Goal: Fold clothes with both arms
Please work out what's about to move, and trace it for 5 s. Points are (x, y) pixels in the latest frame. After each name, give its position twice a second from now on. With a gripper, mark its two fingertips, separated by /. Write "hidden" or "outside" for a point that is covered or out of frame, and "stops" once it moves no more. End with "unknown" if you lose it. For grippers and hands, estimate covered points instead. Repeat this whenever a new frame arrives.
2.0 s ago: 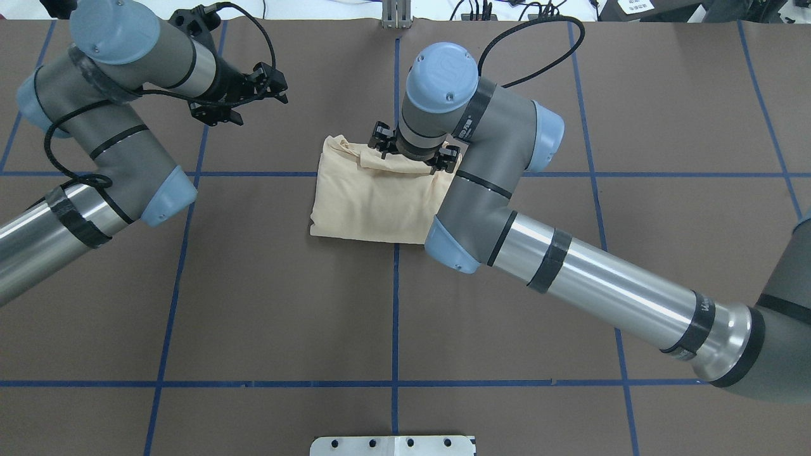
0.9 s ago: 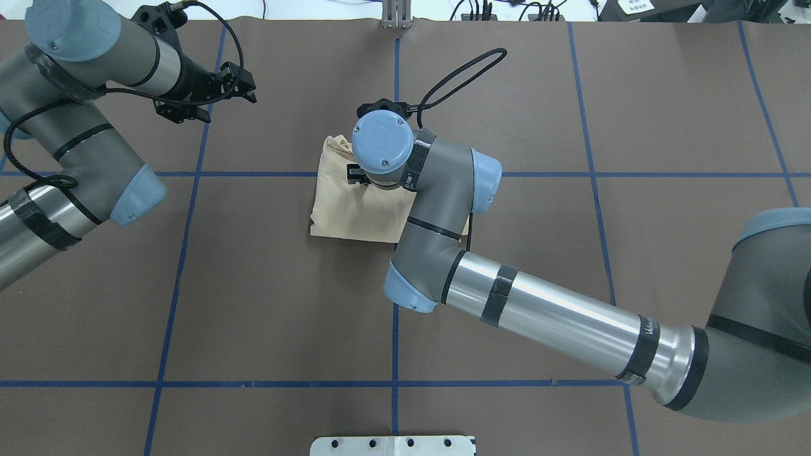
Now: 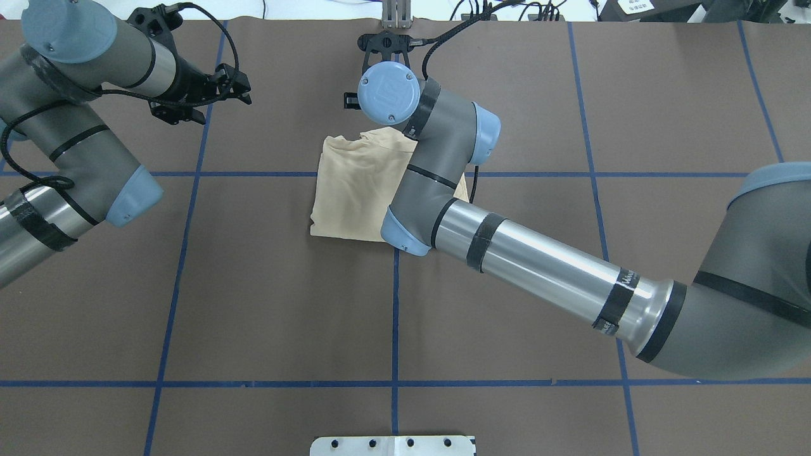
robot's left gripper: (206, 118)/(248, 100) (190, 109)/(233, 93) (119, 96)/(166, 92) (13, 92)/(64, 103) outside outside outside outside outside stops
robot's right gripper: (363, 105)/(406, 105) (372, 89)/(417, 88) (476, 98)/(524, 91) (624, 113)/(676, 101) (774, 136)/outside outside outside outside outside outside outside

